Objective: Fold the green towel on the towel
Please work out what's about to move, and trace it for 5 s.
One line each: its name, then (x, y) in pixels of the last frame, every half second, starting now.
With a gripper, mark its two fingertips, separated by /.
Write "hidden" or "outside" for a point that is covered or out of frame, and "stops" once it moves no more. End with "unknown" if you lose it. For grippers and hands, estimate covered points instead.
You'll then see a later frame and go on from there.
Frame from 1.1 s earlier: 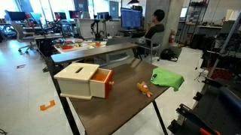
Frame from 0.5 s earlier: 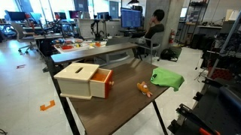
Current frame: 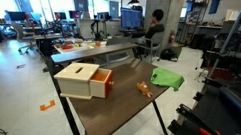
green towel: (168, 78) (168, 78) (168, 78) (168, 78) (168, 78) (168, 78) (168, 79) (165, 77) (153, 71) (144, 69) (147, 72)
gripper: (212, 14)/(191, 13) (182, 44)/(165, 44) (172, 59)/(157, 59) (170, 67)/(155, 67) (168, 73)/(153, 72) (163, 75)/(150, 74) (157, 76)/(151, 76) (154, 73)/(153, 73) (144, 55)/(143, 55) (138, 53)/(138, 53) (153, 68)/(152, 68)

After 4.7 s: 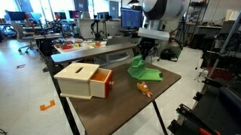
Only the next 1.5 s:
green towel: (143, 71) (150, 74) (154, 77) (154, 78)
gripper: (144, 60)/(143, 60) (159, 71)/(159, 71) (167, 79)/(165, 79) (171, 77)/(160, 76)

